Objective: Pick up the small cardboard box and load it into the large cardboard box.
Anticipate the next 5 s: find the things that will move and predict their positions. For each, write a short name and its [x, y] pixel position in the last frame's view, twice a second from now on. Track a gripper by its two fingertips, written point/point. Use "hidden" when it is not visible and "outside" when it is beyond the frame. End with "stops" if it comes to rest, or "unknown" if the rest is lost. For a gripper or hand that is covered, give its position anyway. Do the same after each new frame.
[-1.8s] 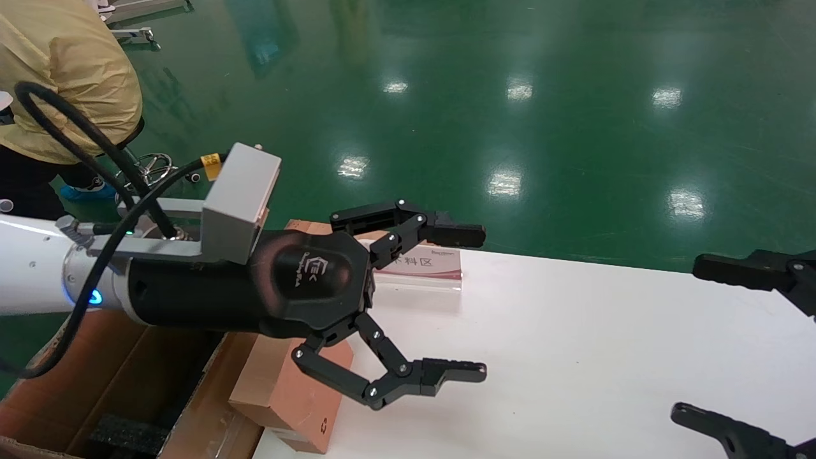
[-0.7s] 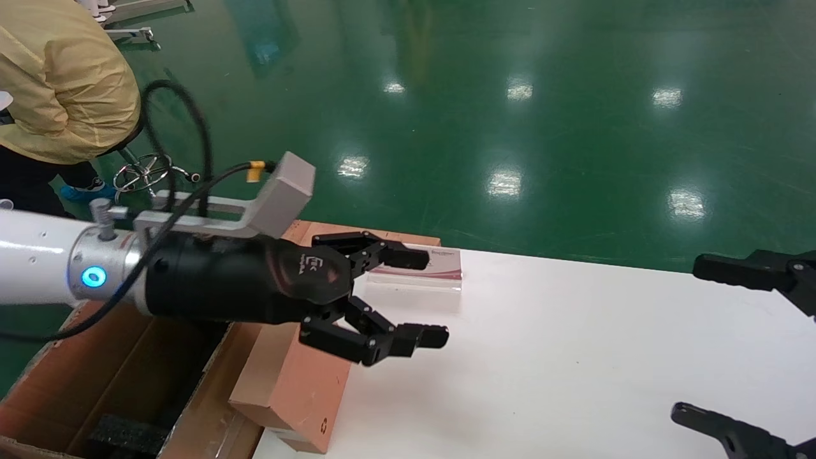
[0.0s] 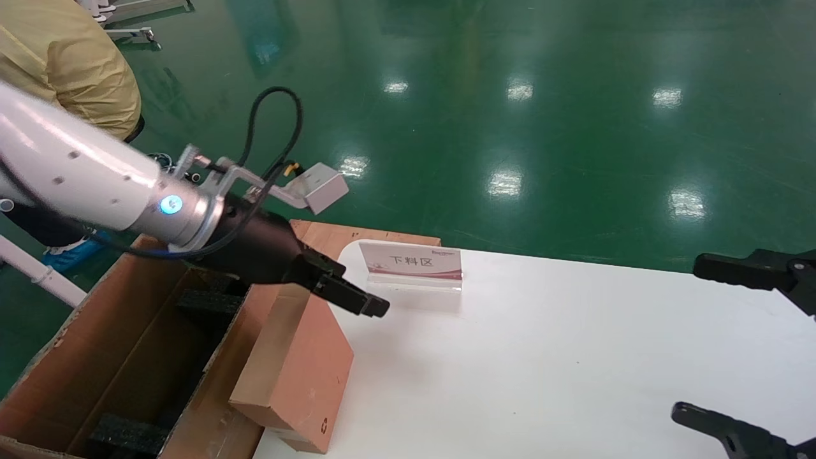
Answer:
small cardboard box: [294, 367] [294, 367] [294, 367] [294, 367] [294, 367] [294, 367] [294, 367] [294, 368] [293, 369] [292, 370] [285, 293]
robot's left gripper: [394, 313]/[365, 277] [371, 292]/[338, 256] [348, 297]/[311, 264] [334, 317]/[293, 288] [327, 324]/[286, 297] [323, 346]/[282, 320] [317, 364]/[276, 336] [315, 368]/[275, 339] [314, 366]/[279, 341] [310, 363]/[287, 347] [309, 344]/[298, 336]
robot's right gripper: [780, 434]/[791, 293] [780, 434]/[791, 293] [780, 434]/[791, 293] [780, 434]/[791, 293] [780, 434]/[791, 293] [780, 434]/[791, 293] [780, 433]/[791, 293] [780, 433]/[791, 293] [772, 422]/[783, 297] [754, 390]/[763, 313] [747, 359]/[750, 335]

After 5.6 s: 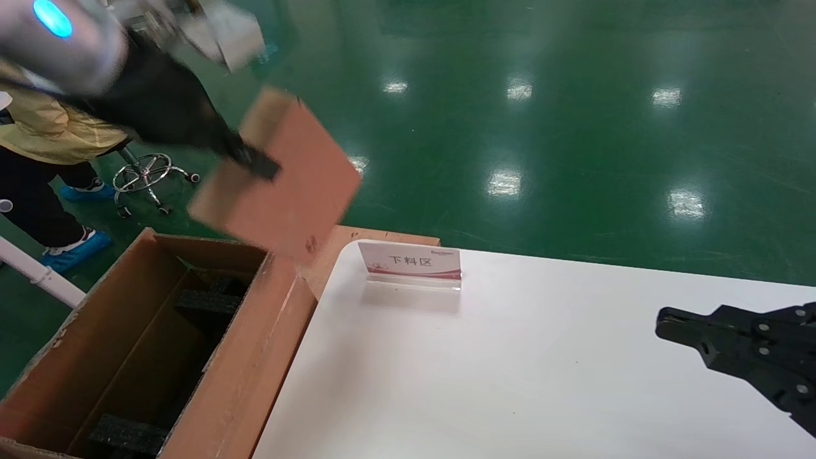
small cardboard box: [275, 177] [204, 223] [133, 270] [101, 307] [96, 339] [85, 361] [79, 352] [74, 348] [69, 355] [74, 346] [80, 336]
robot's left gripper: [288, 197]/[278, 188] [212, 158]/[199, 148] [137, 252]/[124, 243] [117, 305]/[105, 298] [108, 331]/[95, 325] [98, 347]/[87, 340] [93, 344]/[82, 336] [93, 339]/[82, 332] [86, 348]/[75, 341] [78, 349]/[68, 342] [82, 334]/[73, 328]
robot's right gripper: [747, 350]/[747, 343] [747, 350]/[747, 343] [747, 352]/[748, 341] [748, 369]/[753, 327] [761, 404]/[771, 305] [778, 429]/[789, 294] stops

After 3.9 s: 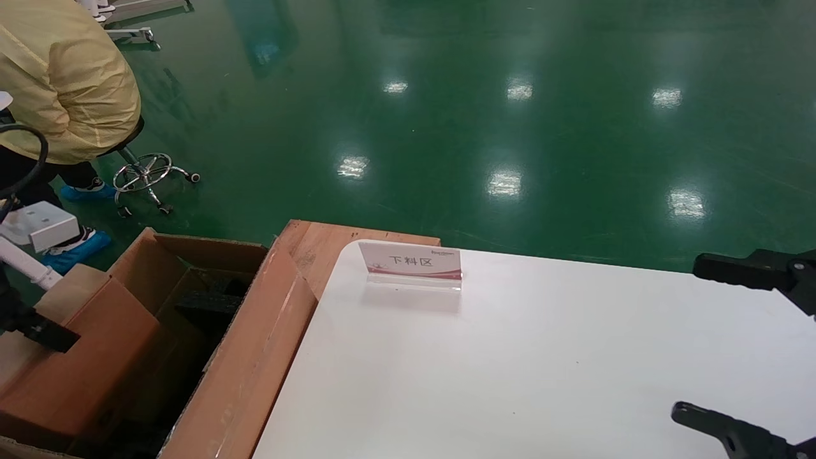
small cardboard box: [68, 357] [73, 348] [79, 338] [84, 329] [89, 335] [101, 345] [116, 356] [149, 373] [170, 382] stops
robot's left gripper: [87, 346]/[77, 339] [79, 351]/[68, 343] [81, 338]/[71, 331] [89, 320]/[82, 316] [97, 326]/[89, 322] [114, 340]/[107, 337] [120, 343]/[112, 340] [122, 345]/[107, 338] [135, 339]/[106, 323] [183, 277]/[155, 247] [239, 247]/[217, 207]

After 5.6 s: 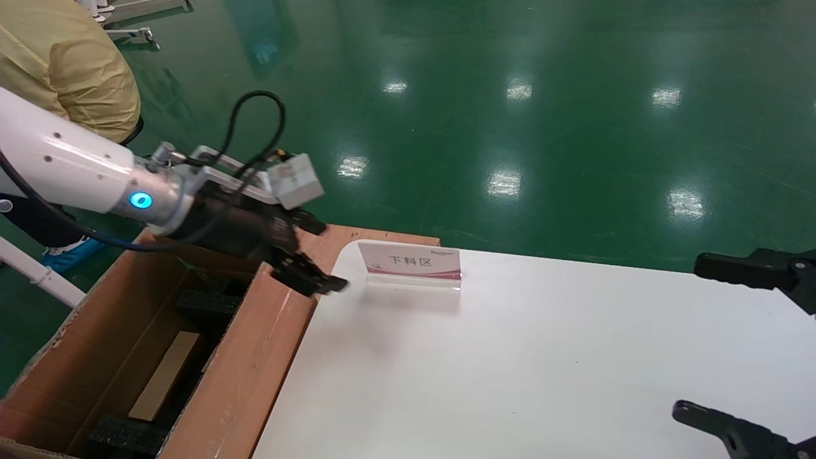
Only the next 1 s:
robot's left gripper: [350, 287]/[338, 240] [436, 329]/[429, 268] [491, 364]/[491, 277]

